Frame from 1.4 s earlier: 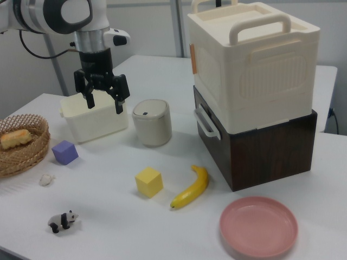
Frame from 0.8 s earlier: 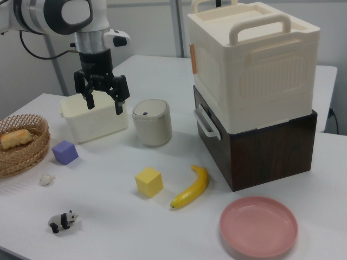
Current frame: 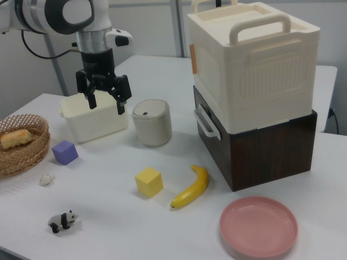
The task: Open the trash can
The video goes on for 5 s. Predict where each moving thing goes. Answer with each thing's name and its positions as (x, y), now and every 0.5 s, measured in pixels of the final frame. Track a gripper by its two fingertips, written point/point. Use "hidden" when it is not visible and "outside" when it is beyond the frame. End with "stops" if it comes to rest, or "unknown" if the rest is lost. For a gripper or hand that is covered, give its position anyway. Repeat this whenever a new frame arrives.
gripper: (121, 113)/(96, 108) (122, 113)/(96, 108) (122, 113)/(96, 108) (122, 113)/(96, 108) (119, 115)/(96, 111) (109, 117)/(105, 117) (124, 107)/(121, 107) (141, 94)/(139, 94) (147, 107)/(145, 106) (151, 109)/(149, 109) (149, 110)/(147, 110)

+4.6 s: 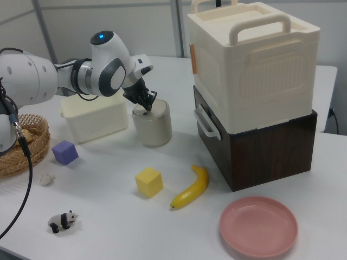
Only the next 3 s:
gripper: (151, 109)/(149, 109) (149, 111)/(147, 110) (150, 102)/(147, 102) (135, 89)/(127, 88) (117, 101)/(93, 97) (119, 109)/(95, 105) (127, 111)/(102, 107)

